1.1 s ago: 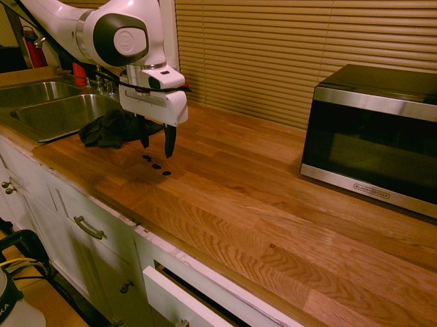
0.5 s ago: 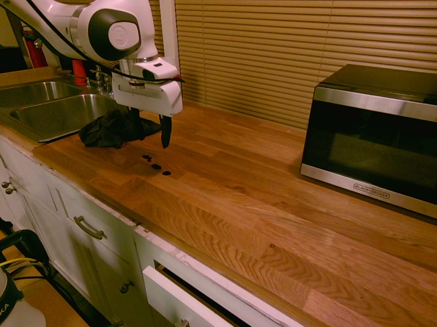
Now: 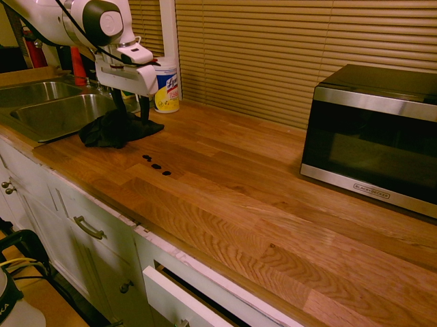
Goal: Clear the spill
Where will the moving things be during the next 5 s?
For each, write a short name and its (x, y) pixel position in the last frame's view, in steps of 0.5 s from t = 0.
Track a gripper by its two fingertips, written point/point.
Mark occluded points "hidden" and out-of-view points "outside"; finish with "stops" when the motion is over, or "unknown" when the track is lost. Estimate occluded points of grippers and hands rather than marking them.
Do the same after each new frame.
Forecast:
black cloth: (118, 129) (118, 129) (118, 129) (118, 129) (120, 131) (122, 132) (127, 136) (141, 146) (163, 159) (165, 161) (168, 163)
robot gripper: (124, 119)/(144, 125) (118, 119)/(138, 126) (113, 120)/(132, 127) (107, 121)/(126, 127) (112, 122)/(127, 128) (116, 124)/(127, 128) (124, 128)/(134, 131) (139, 137)/(150, 141) (160, 147)/(173, 152) stops

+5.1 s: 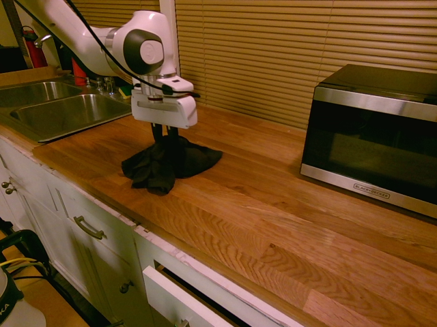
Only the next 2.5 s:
black cloth: (168, 163) (139, 151) (121, 139) (111, 129) stops
robot gripper: (160, 149)/(174, 155) (129, 138)/(142, 141) (112, 127)/(123, 130) (103, 118)/(113, 121) (102, 114)/(114, 117) (101, 111)/(115, 115)

